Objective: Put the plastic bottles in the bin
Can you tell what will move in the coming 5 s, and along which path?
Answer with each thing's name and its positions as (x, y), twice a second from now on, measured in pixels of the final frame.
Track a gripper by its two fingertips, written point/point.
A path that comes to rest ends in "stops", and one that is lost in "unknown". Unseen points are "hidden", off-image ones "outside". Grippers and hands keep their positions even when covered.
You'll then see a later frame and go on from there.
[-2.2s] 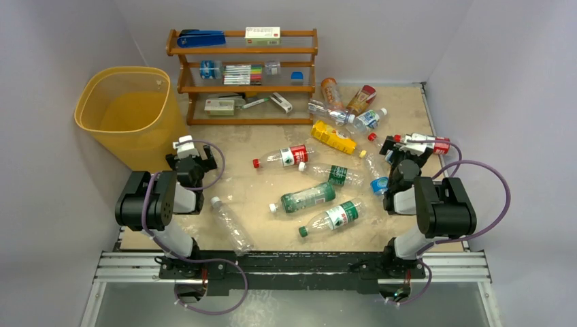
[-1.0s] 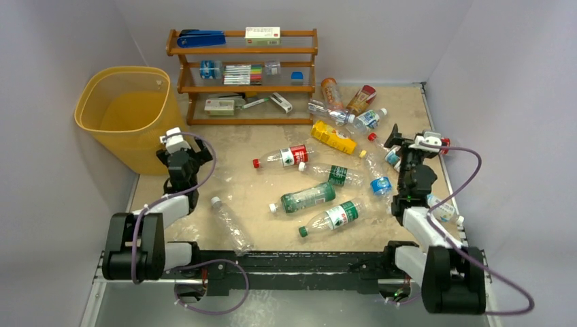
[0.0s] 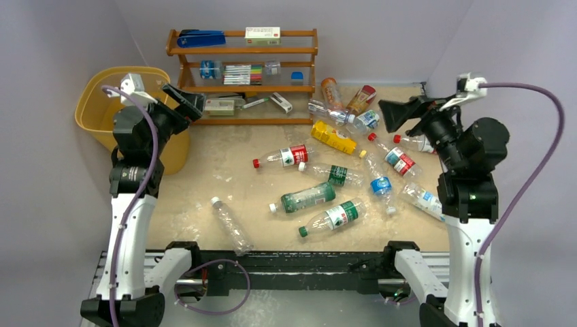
green-tinted bottle with white cap: (305, 199) (305, 199) (305, 199) (305, 199) (305, 199) (304, 200) (303, 200) (304, 200) (295, 168) (273, 126) (217, 80)
robot's left gripper: (182, 109)/(204, 95) (228, 157)/(246, 148) (271, 172)/(295, 179) (290, 185)/(312, 200) (291, 187)/(312, 205) (294, 191)/(310, 204) (292, 196)/(303, 204) (288, 199)/(305, 213) (289, 192)/(302, 202) (258, 131)/(275, 135) (208, 86)/(228, 84)
robot's right gripper: (382, 99)/(410, 96) (352, 146)/(370, 148) (354, 151)/(373, 153) (352, 158)/(371, 160) (351, 155)/(370, 158) (351, 158)/(369, 160) (351, 159)/(370, 161) (351, 161)/(369, 163) (350, 163)/(368, 165) (348, 166)/(365, 167) (347, 166)/(364, 168)

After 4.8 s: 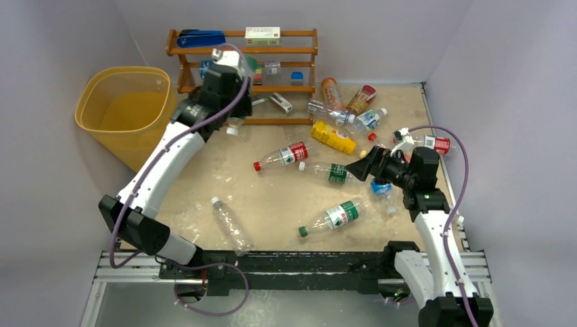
green-tinted bottle with white cap: (242, 92) (166, 54) (126, 66) (149, 113) hidden hidden hidden (149, 131) stops
robot's left gripper: (229, 103)/(248, 103) (162, 72)/(182, 65) (122, 85)/(139, 74) (103, 99)/(127, 79) (152, 87)/(178, 72) (228, 111)/(253, 108) (284, 168)/(308, 179) (275, 178)/(299, 188) (278, 185)/(303, 194) (292, 193)/(316, 201) (295, 205)/(317, 217)
robot's right gripper: (347, 166)/(364, 168) (346, 168)/(362, 170) (345, 169)/(361, 172) (344, 169)/(360, 172) (345, 164)/(361, 167) (348, 158)/(365, 160) (352, 156)/(370, 162) (350, 154)/(367, 162) (350, 144)/(367, 153) (349, 155)/(366, 165) (348, 154)/(365, 163)

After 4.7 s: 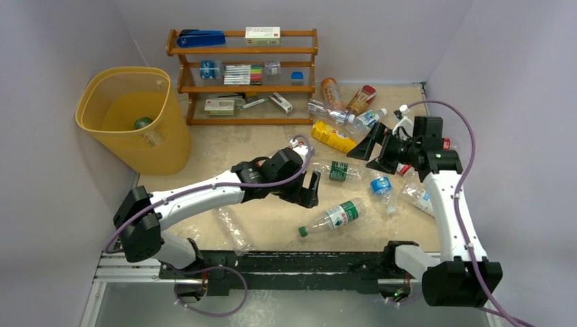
clear bottle with green cap: (333, 218) (334, 217) (336, 217) (336, 214) (328, 206) (314, 211) (319, 227) (324, 227) (327, 224) (325, 228) (319, 218)
robot's left gripper: (294, 194)/(317, 203) (299, 215)/(318, 230) (302, 214)/(319, 232) (307, 216)/(322, 234) (312, 210)/(322, 220) (299, 192)/(311, 200) (292, 202)/(311, 216) (295, 217)/(313, 231) (310, 216)/(326, 236) (321, 213)/(335, 235) (321, 226)/(328, 240)
robot's right gripper: (349, 154)/(366, 164) (346, 166)/(363, 173) (347, 175)/(364, 180) (350, 178)/(366, 181) (350, 177)/(367, 181) (353, 178)/(371, 180) (349, 185)/(366, 189) (343, 206)/(358, 208) (350, 188)/(366, 189) stops

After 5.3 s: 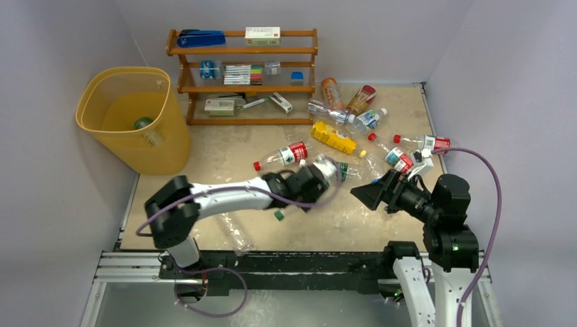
clear bottle with green cap: (307, 187) (238, 95) (164, 53) (127, 40) (123, 55) (133, 86) (146, 112) hidden (155, 119) (167, 115) hidden
yellow bin: (133, 119) (133, 119) (133, 119) (133, 119) (133, 119) (133, 119) (133, 119) (133, 119) (138, 118) (148, 114) (147, 117)
robot's left gripper: (300, 191)/(311, 201) (231, 98)/(247, 99) (153, 54)/(168, 46) (124, 50)/(137, 40) (114, 65)/(128, 55) (108, 89)/(128, 72) (109, 79)/(131, 59) (167, 141)/(185, 121) (190, 170)/(208, 150) (184, 169)/(205, 150) (173, 133)/(196, 115)
robot's right gripper: (353, 187)/(370, 188) (352, 182)/(368, 183) (353, 186)/(368, 186) (352, 185)/(367, 186) (350, 187)/(365, 189) (349, 188)/(363, 190) (347, 189)/(361, 191) (346, 198)/(359, 199) (344, 202)/(357, 205) stops

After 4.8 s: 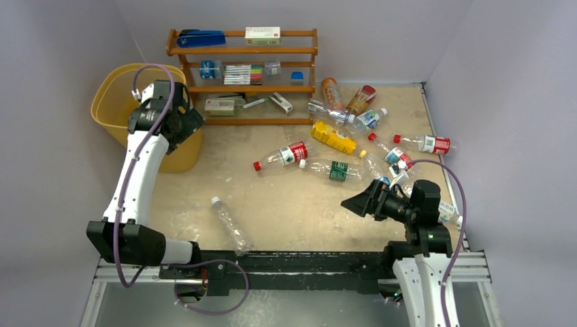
clear unlabelled bottle: (232, 227) (232, 227) (232, 227) (232, 227) (234, 228) (238, 213) (243, 171) (214, 114) (146, 76) (139, 83) (155, 93)
robot's left gripper: (176, 145)/(198, 126) (190, 131)/(214, 116) (210, 182)/(232, 170) (203, 216)/(225, 201) (205, 226)/(227, 208) (224, 230)/(244, 217) (238, 190)/(253, 185) (208, 92)/(224, 84) (117, 67)/(130, 53) (119, 87)/(137, 72) (133, 89)/(154, 72)
robot's right gripper: (342, 202)/(355, 205) (342, 203)/(355, 206) (341, 204)/(354, 206) (340, 202)/(351, 206) (338, 202)/(348, 204) (338, 206)/(347, 207) (340, 202)/(350, 203) (343, 187)/(354, 193) (345, 187)/(359, 195) (345, 182)/(358, 193) (347, 170)/(359, 182)

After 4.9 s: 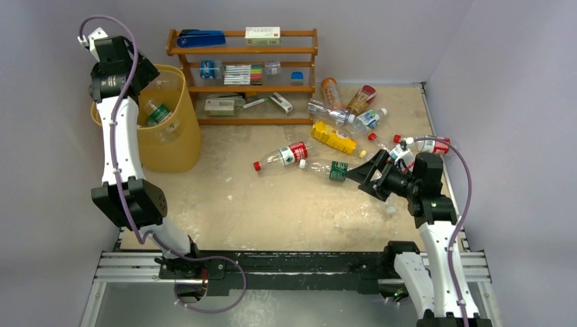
clear bottle with red label and red cap: (284, 156) (284, 156) (284, 156) (284, 156) (284, 156) (285, 156) (285, 149) (282, 133) (233, 65) (170, 60) (141, 84)
robot's left gripper: (129, 89)/(150, 73) (184, 104)/(206, 91) (201, 131)/(223, 121) (239, 142)/(263, 139) (254, 145)/(276, 152) (272, 147)/(289, 159) (275, 157)/(288, 167) (272, 139)/(284, 146) (226, 73)/(243, 75) (148, 59)/(167, 54) (125, 88)/(145, 78)
robot's right gripper: (346, 173)/(358, 184) (342, 146)/(356, 158) (336, 136)/(358, 148) (341, 141)/(363, 152) (331, 167)/(350, 175) (324, 172)/(341, 177) (325, 171)/(341, 175) stops

